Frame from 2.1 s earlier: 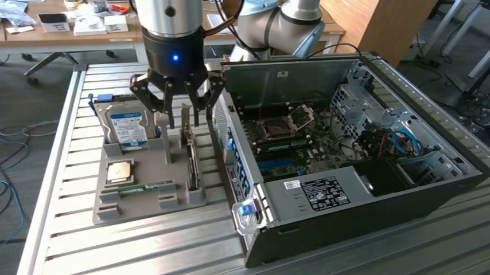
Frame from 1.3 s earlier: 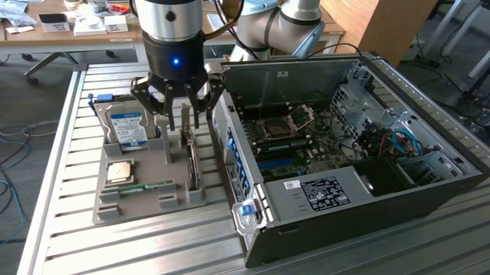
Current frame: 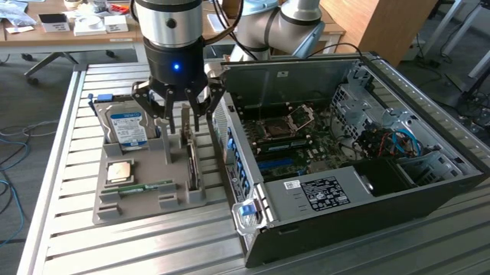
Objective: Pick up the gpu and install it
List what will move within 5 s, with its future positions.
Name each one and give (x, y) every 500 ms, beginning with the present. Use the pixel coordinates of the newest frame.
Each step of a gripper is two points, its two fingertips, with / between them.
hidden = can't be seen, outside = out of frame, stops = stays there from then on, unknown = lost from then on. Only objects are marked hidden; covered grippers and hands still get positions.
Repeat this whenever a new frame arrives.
gripper: (195, 128)/(174, 130) (195, 129)/(174, 131) (196, 131)/(174, 133) (196, 132)/(174, 134) (196, 133)/(174, 135) (196, 134)/(175, 136) (196, 136)/(175, 138) (196, 139)/(175, 141) stops

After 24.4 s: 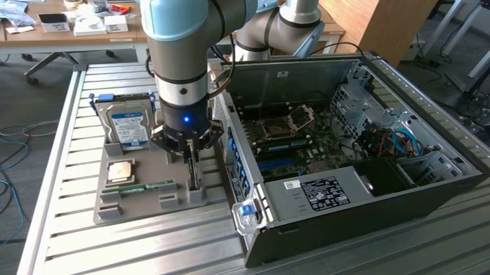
graphics card: (192, 160) (192, 155) (191, 151) (191, 146) (190, 138) (189, 130) (188, 121) (188, 115) (188, 109) (188, 104) (187, 98)
gripper: (195, 159)/(187, 160) (195, 157)/(186, 158) (195, 153)/(186, 154) (194, 146)/(185, 147) (194, 138)/(185, 139) (193, 130)/(184, 131) (193, 121)/(183, 122) (192, 113)/(182, 114) (192, 108)/(182, 109) (192, 103)/(181, 104) (192, 97)/(181, 98)

